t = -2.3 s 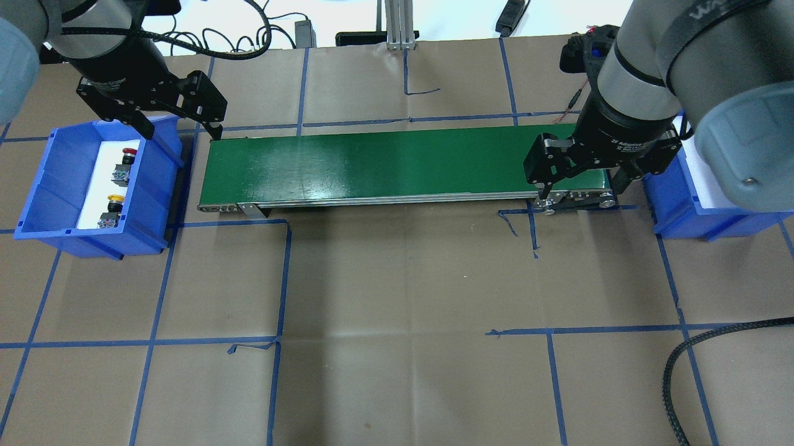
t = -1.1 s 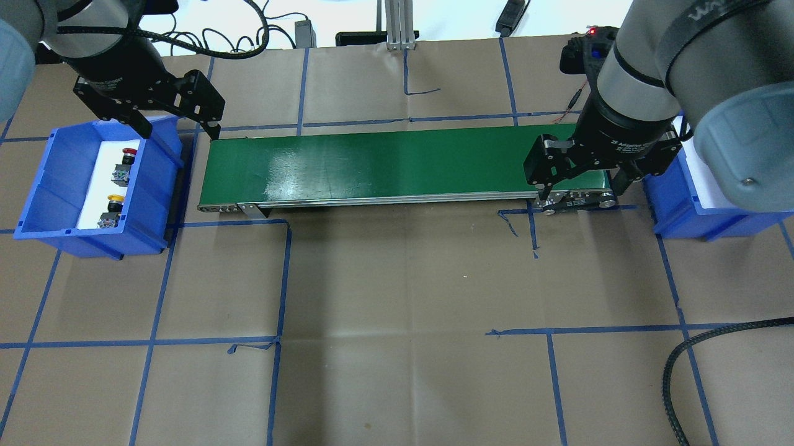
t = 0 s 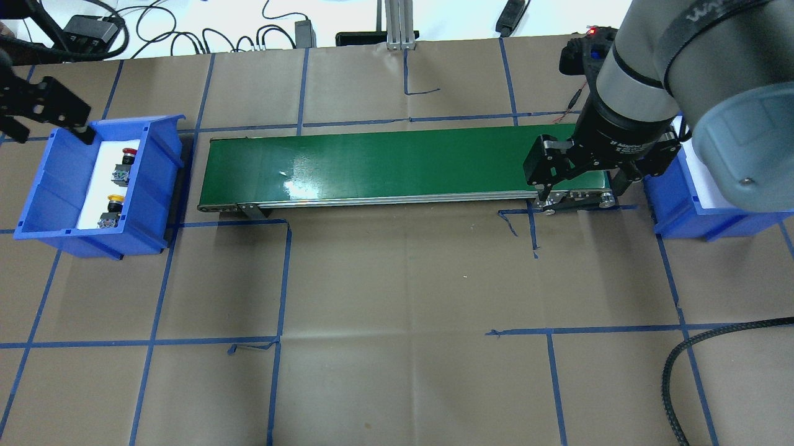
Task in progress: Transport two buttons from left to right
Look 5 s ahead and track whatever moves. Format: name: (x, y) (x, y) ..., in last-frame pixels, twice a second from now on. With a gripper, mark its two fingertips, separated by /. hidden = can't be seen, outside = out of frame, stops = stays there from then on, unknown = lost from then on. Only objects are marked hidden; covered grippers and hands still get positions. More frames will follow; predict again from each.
yellow-capped push button: (112, 212) (112, 212) (112, 212) (112, 212) (112, 212) (112, 212) (110, 212) (97, 202) (62, 176) (57, 150) (138, 140)
robot's left gripper: (31, 139)/(92, 139) outside/(8, 174) outside/(36, 185) (40, 191)/(86, 186) (64, 201)/(107, 197) (87, 219)/(127, 217) (93, 225)/(130, 223) (99, 219)/(116, 218) (49, 184)/(69, 184) (37, 164)/(57, 163) (141, 145)/(161, 144)

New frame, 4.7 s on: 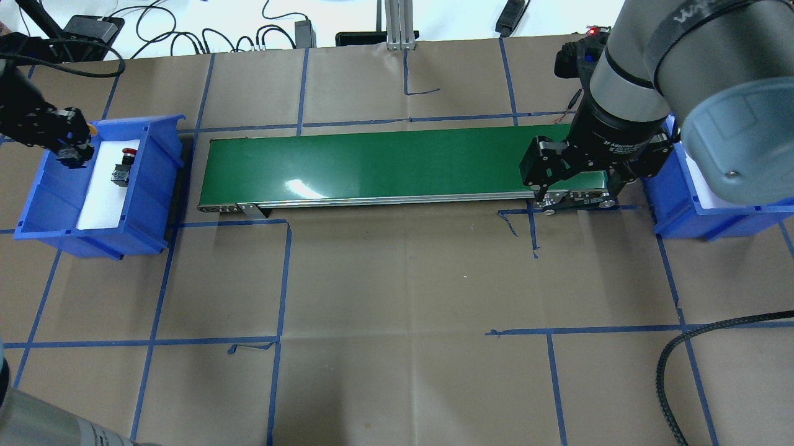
yellow-capped push button: (77, 145) (177, 136) (254, 139) (262, 153) (273, 157) (284, 160) (295, 161) (306, 160) (318, 160) (329, 159) (340, 159)
robot's left gripper: (73, 157)/(93, 155) (178, 144)/(198, 143) (248, 152)/(267, 151) (257, 166)/(276, 165) (246, 167)/(280, 165) (216, 141)/(264, 139) (177, 128)/(229, 124) (130, 129)/(181, 125) (60, 146)/(108, 145) (44, 158)/(89, 158) (66, 160)/(108, 160)

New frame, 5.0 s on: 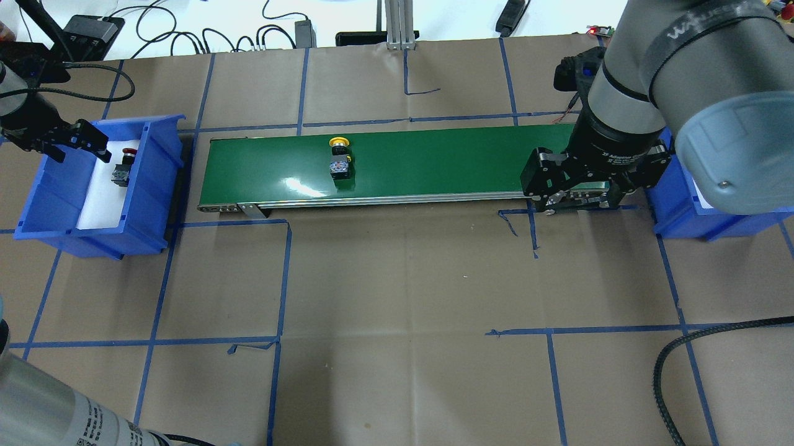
yellow-capped push button: (340, 159) (352, 157) (364, 157) (375, 157) (386, 156) (397, 155) (409, 155) (420, 155) (432, 154) (444, 153) (455, 152)
red-capped push button: (124, 167) (124, 167) (124, 167) (123, 167) (123, 167) (113, 160) (82, 149) (81, 148) (146, 143) (212, 148) (236, 156)
robot's left gripper: (65, 160)/(108, 159) (91, 164)/(131, 165) (103, 166)/(142, 167) (104, 168)/(140, 169) (118, 172)/(135, 172) (107, 164)/(124, 164) (65, 150)/(86, 150) (65, 152)/(87, 150) (138, 146)/(161, 142) (207, 153)/(229, 149) (229, 162)/(249, 159)
robot's right gripper: (541, 206)/(607, 202) (541, 206)/(607, 202) (541, 206)/(607, 202) (541, 206)/(607, 202) (541, 206)/(607, 202) (541, 206)/(607, 202) (541, 205)/(607, 202) (541, 205)/(607, 202) (541, 205)/(607, 202) (541, 205)/(608, 202) (538, 191)/(602, 187)

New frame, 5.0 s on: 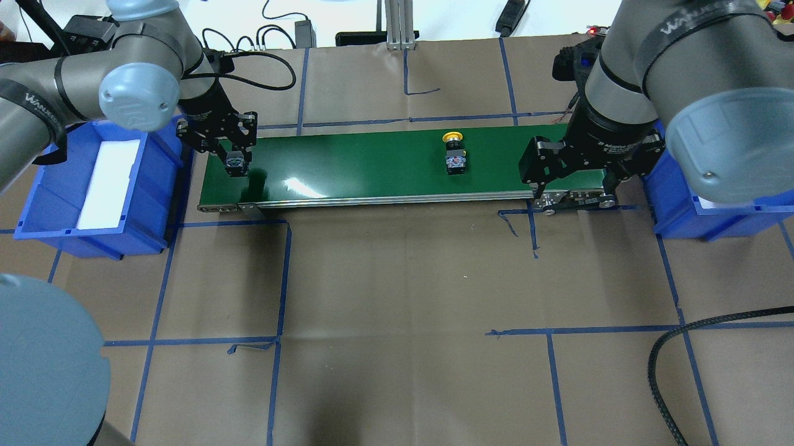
yellow-capped push button: (454, 152) (465, 152) (476, 152) (487, 151) (498, 151) (509, 150) (565, 136) (628, 121) (691, 105) (746, 126) (735, 159)
red-capped push button: (236, 156) (248, 164) (259, 165) (269, 164) (279, 164) (290, 162) (301, 162) (311, 162) (321, 161) (332, 161) (343, 160)
robot's left gripper: (228, 161)/(248, 158) (234, 165)/(255, 162) (205, 147)/(251, 140) (184, 145)/(237, 138) (177, 157)/(237, 153) (173, 169)/(235, 165) stops
robot's right gripper: (538, 192)/(603, 189) (529, 149)/(590, 145) (513, 115)/(567, 112) (494, 112)/(543, 110) (488, 127)/(534, 125) (486, 143)/(530, 140) (498, 152)/(526, 150) (534, 135)/(554, 133) (659, 95)/(682, 93) (732, 121)/(754, 119) (719, 155)/(739, 153)

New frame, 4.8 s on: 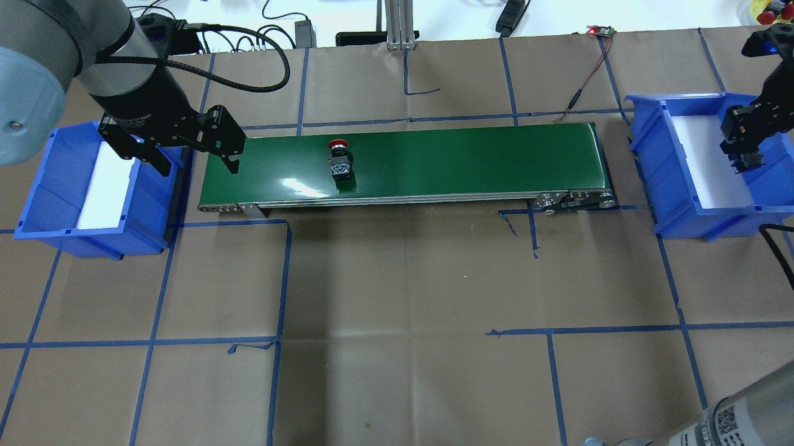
yellow-capped push button: (743, 152) (718, 174) (714, 181) (714, 185) stops
red-capped push button: (340, 160) (350, 160) (359, 159) (369, 159) (378, 159) (389, 158) (399, 157) (410, 157) (421, 156) (432, 155) (443, 155)
robot's right gripper: (727, 146)/(748, 144) (702, 171)/(721, 169) (699, 182)/(717, 179) (702, 191)/(721, 189) (697, 184)/(738, 178) (721, 148)/(771, 139) (721, 99)/(780, 91) (647, 83)/(708, 76) (561, 85)/(622, 76) (527, 100)/(586, 91) (517, 113)/(572, 105)

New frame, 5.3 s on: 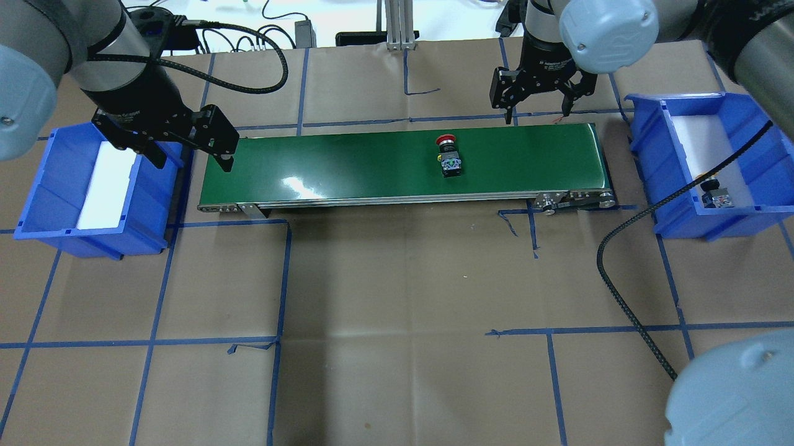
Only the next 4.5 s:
red-capped push button: (449, 155) (460, 155) (471, 154) (483, 154) (495, 154) (508, 153) (548, 137) (639, 100) (700, 104) (718, 116)
robot's right gripper: (510, 120)/(563, 113) (491, 125)/(540, 122) (486, 131)/(533, 129) (475, 138)/(520, 138) (475, 151)/(519, 151) (484, 163)/(525, 162) (520, 159)/(540, 158) (616, 114)/(639, 115) (689, 119)/(711, 119) (709, 131)/(730, 131)

